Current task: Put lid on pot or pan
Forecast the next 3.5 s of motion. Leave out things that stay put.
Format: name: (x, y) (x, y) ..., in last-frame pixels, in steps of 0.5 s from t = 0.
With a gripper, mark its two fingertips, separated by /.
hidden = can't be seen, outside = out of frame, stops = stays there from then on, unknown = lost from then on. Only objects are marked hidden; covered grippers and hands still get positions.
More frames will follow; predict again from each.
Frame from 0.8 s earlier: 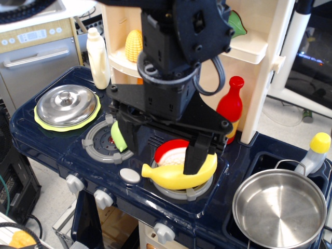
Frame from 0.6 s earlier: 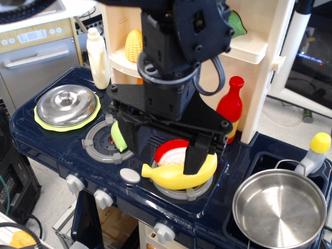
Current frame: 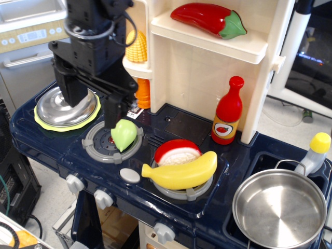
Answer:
silver metal lid: (66, 105) (66, 105) (66, 105) (67, 98) (68, 85) (85, 83) (167, 128) (249, 174)
black robot gripper: (75, 106)/(110, 128) (48, 87)/(73, 107) (50, 91)/(70, 111) (54, 87)/(69, 102) (61, 75)/(70, 85) (82, 77)/(88, 83) (162, 128)/(171, 135) (243, 179)/(255, 187)

